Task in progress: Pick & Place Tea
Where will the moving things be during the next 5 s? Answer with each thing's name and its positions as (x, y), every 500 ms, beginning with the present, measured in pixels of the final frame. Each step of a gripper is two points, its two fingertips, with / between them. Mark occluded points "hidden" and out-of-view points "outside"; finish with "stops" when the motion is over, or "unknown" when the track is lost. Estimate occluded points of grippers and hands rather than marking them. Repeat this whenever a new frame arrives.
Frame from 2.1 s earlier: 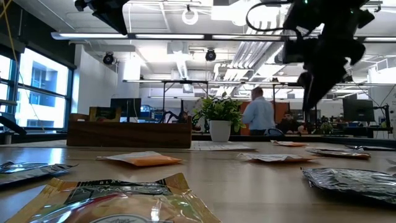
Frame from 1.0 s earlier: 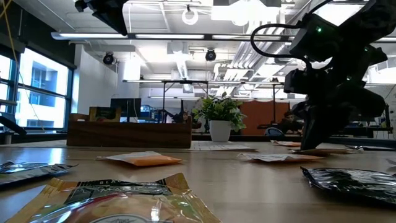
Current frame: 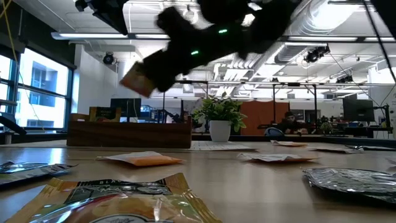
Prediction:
gold and red tea packet: (139, 80) (97, 98) (98, 108) (101, 118) (102, 119) (104, 120) stops
robot's right gripper: (145, 72)/(145, 72) (106, 86)/(106, 86) (110, 109)/(110, 109) (108, 108)/(109, 107) (113, 109)/(119, 101) (139, 56)/(142, 47) (230, 30)/(231, 25) outside outside/(286, 8) (228, 63)/(220, 76) (165, 139)/(160, 146)

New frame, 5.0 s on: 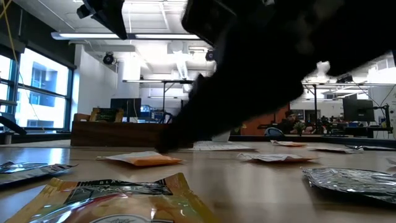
gold and red tea packet: (116, 207) (116, 207) (118, 208) (122, 202) (124, 198) (121, 199) (113, 173) (125, 124) (132, 87) (116, 100) (100, 118)
robot's right gripper: (160, 135)/(155, 144) (170, 175)/(163, 175) (156, 220)/(155, 216) (151, 165)/(150, 165) (139, 126)/(138, 127) (149, 183)/(144, 175) (161, 206)/(160, 204) (140, 97)/(140, 96) (141, 64)/(141, 64) (116, 90)/(116, 90) (111, 96)/(112, 91)

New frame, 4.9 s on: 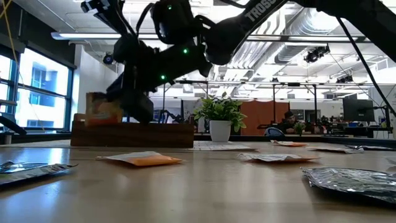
gold and red tea packet: (103, 110) (85, 149) (85, 149) (85, 150) (95, 149) (103, 149) (104, 149) (100, 151) (81, 157) (76, 157) (75, 156)
orange and white tea packet: (142, 159) (142, 159) (142, 159) (142, 159) (142, 159) (141, 159) (139, 155) (137, 156) (136, 173) (141, 177) (146, 178)
robot's left gripper: (127, 36)/(127, 36) (127, 37)/(127, 37) (125, 38)/(125, 38) (125, 38)/(125, 38) (123, 39)/(123, 39) (123, 39)/(123, 39) (122, 34)/(122, 34) (102, 27)/(102, 27) (63, 102)/(63, 102) (57, 121)/(56, 113) (55, 153)/(59, 146)
robot's right gripper: (108, 94)/(109, 90) (114, 97)/(114, 96) (81, 116)/(83, 108) (86, 147)/(92, 139) (110, 174)/(110, 172) (100, 137)/(100, 136) (90, 118)/(90, 118) (107, 156)/(107, 156) (83, 162)/(83, 162) (87, 140)/(87, 140) (89, 158)/(89, 158)

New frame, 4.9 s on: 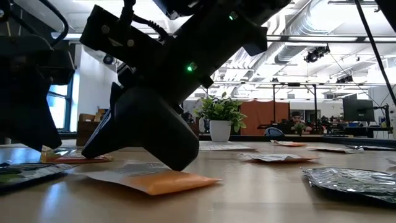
gold and red tea packet: (75, 156) (72, 156) (75, 151) (95, 109) (103, 108) (108, 117) (109, 123) hidden hidden hidden (110, 123)
orange and white tea packet: (146, 178) (145, 176) (142, 174) (137, 173) (137, 173) (137, 173) (137, 173) (136, 170) (132, 165) (128, 160) (128, 160)
dark foil tea packet: (25, 174) (24, 174) (23, 174) (22, 175) (22, 175) (22, 175) (22, 175) (49, 165) (82, 156) (101, 152) (103, 152)
robot's left gripper: (53, 151)/(57, 144) (56, 152)/(61, 145) (58, 149)/(58, 148) (85, 73)/(85, 73) (102, 87)/(102, 87) (101, 99)/(102, 100) (103, 94)/(106, 98) (122, 59)/(127, 59) (118, 58)/(122, 56) (55, 92)/(60, 85) (45, 146)/(57, 135)
robot's right gripper: (89, 156)/(89, 156) (88, 155)/(88, 155) (88, 145)/(88, 145) (86, 63)/(86, 62) (95, 72)/(95, 72) (91, 74)/(91, 73) (18, 62)/(30, 66) (21, 159)/(33, 151) (105, 147)/(115, 141) (109, 126)/(118, 121) (109, 143)/(117, 141)

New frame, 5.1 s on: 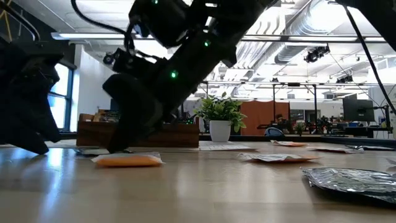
dark foil tea packet: (103, 152) (83, 152) (75, 154) (70, 151) (84, 123) (137, 86) (141, 108) (142, 120) (142, 128) stops
robot's left gripper: (48, 150)/(60, 139) (63, 156)/(77, 144) (62, 156)/(71, 147) (65, 153)/(66, 152) (81, 96)/(81, 96) (144, 66)/(144, 66) (142, 99)/(142, 99) (144, 106)/(144, 107) (144, 103)/(146, 106) (147, 68)/(151, 68) (130, 43)/(135, 41)
robot's right gripper: (113, 150)/(120, 148) (99, 166)/(103, 165) (87, 176)/(87, 176) (79, 166)/(79, 166) (134, 90)/(134, 90) (215, 72)/(215, 72) (212, 82)/(212, 82) (221, 45)/(221, 45) (223, 45)/(223, 45) (263, 28)/(259, 34) (329, 95)/(325, 93)

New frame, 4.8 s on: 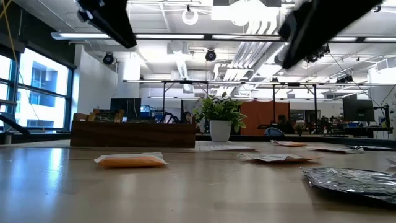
dark foil tea packet: (371, 148) (371, 148) (371, 148) (356, 148) (328, 148) (318, 150) (316, 149) (311, 150) (311, 150) (291, 134) (266, 114)
white and orange tea packet: (334, 150) (334, 150) (334, 150) (334, 150) (341, 151) (351, 153) stops
robot's left gripper: (131, 47)/(135, 45) (133, 47)/(138, 46) (133, 48)/(137, 47) (133, 48)/(137, 47) (132, 49)/(136, 48) (132, 49)/(136, 48) (131, 53)/(135, 52) stops
robot's right gripper: (294, 62)/(284, 71) (347, 100)/(349, 93) (375, 133)/(375, 127) (359, 150)/(360, 146) (334, 150)/(333, 149) (308, 141)/(309, 140) (311, 149)/(317, 147) (300, 131)/(305, 130) (317, 140)/(324, 139) (312, 155)/(320, 155) (314, 158)/(315, 157)

